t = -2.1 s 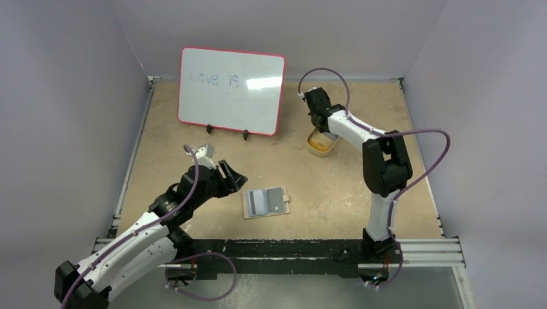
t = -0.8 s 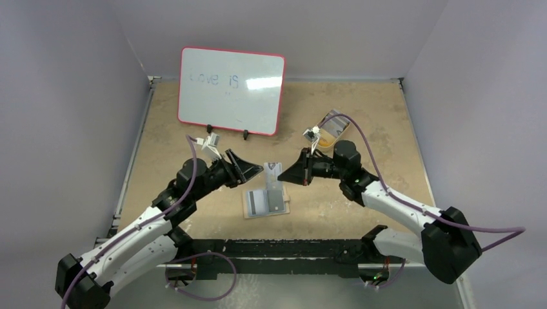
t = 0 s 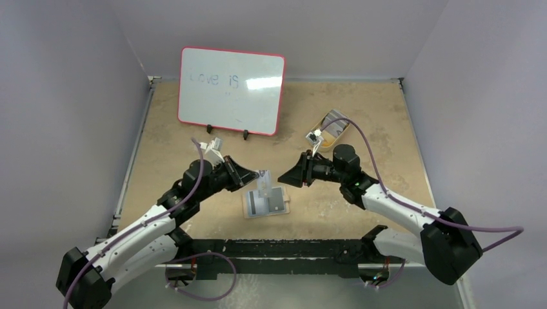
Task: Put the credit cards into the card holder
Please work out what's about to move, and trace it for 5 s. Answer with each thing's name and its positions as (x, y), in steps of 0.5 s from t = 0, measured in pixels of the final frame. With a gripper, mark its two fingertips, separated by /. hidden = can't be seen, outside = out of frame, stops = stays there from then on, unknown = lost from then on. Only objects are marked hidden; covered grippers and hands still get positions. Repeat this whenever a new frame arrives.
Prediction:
silver credit card: (264, 184) (261, 200) stops
robot's left gripper: (258, 174)/(258, 174) (256, 192)/(256, 192) (257, 194)/(257, 194) (259, 193)/(260, 193) (259, 196)/(259, 195) (258, 193)/(259, 193) stops
robot's right gripper: (278, 178)/(282, 176) (284, 184)/(290, 184) (282, 187)/(286, 187) (285, 191)/(287, 191) stops

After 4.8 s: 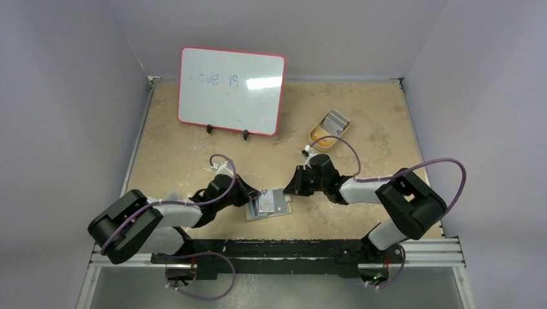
robot's left gripper: (259, 192)/(259, 191) (255, 189)/(255, 189) (253, 189)/(254, 188) (256, 191)/(256, 191) (257, 193)/(257, 193) (260, 191)/(260, 191) (252, 192)/(257, 189) (255, 194)/(261, 191) (264, 195)/(269, 191) (262, 193)/(268, 189) (244, 197)/(251, 193)

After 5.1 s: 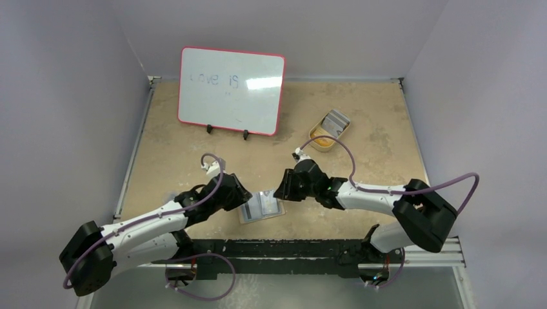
robot's left gripper: (243, 198)/(250, 194) (241, 201)/(249, 197) (246, 199)/(254, 195) (257, 193)/(264, 188) (263, 193)/(270, 189) (268, 192)/(274, 188) (262, 188)/(270, 185) (240, 198)/(250, 194) (239, 199)/(248, 196) (243, 193)/(253, 190) (238, 192)/(248, 189)
robot's right gripper: (274, 195)/(279, 195) (275, 197)/(280, 197) (274, 198)/(279, 199) (274, 199)/(279, 200) (283, 195)/(288, 195) (280, 193)/(285, 194) (291, 172)/(297, 171) (315, 124)/(326, 122) (327, 131)/(342, 124) (332, 127)/(346, 120) (337, 122)/(345, 117)

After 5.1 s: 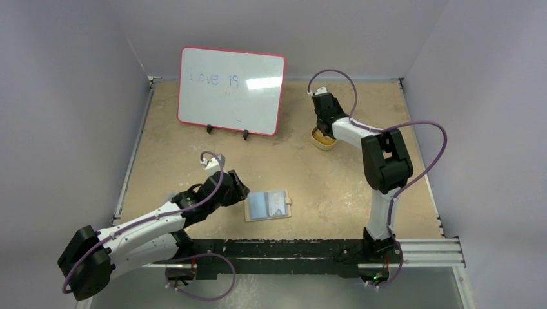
silver credit card: hidden hidden hidden hidden (295, 160) (279, 182) (272, 193) (272, 198) (271, 202) (269, 207) (266, 208)
robot's left gripper: (238, 192)/(248, 189) (237, 192)/(247, 188) (237, 190)/(247, 186) (236, 193)/(244, 190) (241, 198)/(245, 197) (245, 200)/(247, 200) (245, 202)/(246, 202) stops
robot's right gripper: (337, 122)/(345, 118) (340, 121)/(342, 120) (333, 126)/(333, 126) (319, 132)/(319, 132) (297, 162)/(297, 162) (278, 187)/(278, 187) (276, 194)/(276, 194) (276, 198)/(276, 198) (275, 201)/(275, 201) (272, 209)/(272, 209) (270, 208)/(270, 208)

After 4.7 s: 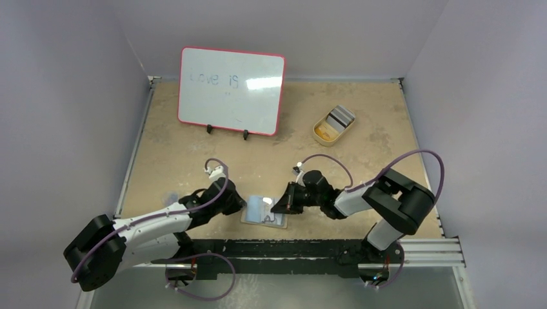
silver credit card: (268, 209) (264, 207) (261, 207) (259, 208) stops
robot's left gripper: (244, 202)/(245, 202) (243, 204)/(243, 204) (244, 205)/(244, 205) (245, 205)/(246, 204) (247, 203)/(247, 203) (240, 198)/(248, 195) (235, 193)/(248, 189) stops
robot's right gripper: (271, 210)/(271, 210) (269, 206)/(269, 206) (266, 199)/(271, 200) (260, 200)/(266, 201) (259, 204)/(264, 204) (263, 181)/(270, 179) (299, 133)/(310, 130) (329, 124)/(341, 120) (335, 121)/(348, 114) (338, 121)/(349, 115) (340, 120)/(348, 115)

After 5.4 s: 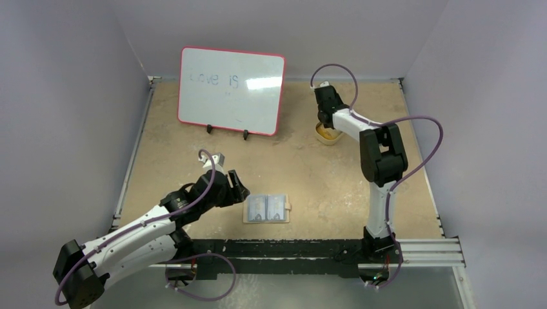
silver card with black stripe: hidden hidden (297, 133) (286, 145) (269, 165) (263, 175) (266, 178) (266, 184) (263, 191) (261, 195) (261, 196)
robot's left gripper: (234, 194)/(248, 191) (236, 195)/(250, 192) (239, 195)/(254, 191) (241, 189)/(254, 184) (242, 172)/(251, 167) (250, 166)/(251, 166) (254, 170)/(254, 169) (258, 179)/(259, 179) (252, 187)/(252, 186) (241, 193)/(248, 190) (248, 194)/(251, 192)
robot's right gripper: (342, 118)/(348, 114) (336, 116)/(336, 116) (313, 122)/(313, 122) (287, 152)/(287, 152) (272, 175)/(272, 175) (266, 177)/(266, 177) (267, 180)/(268, 179) (275, 185)/(278, 185) (277, 190)/(281, 189) (266, 185)/(272, 185) (260, 191)/(266, 191)

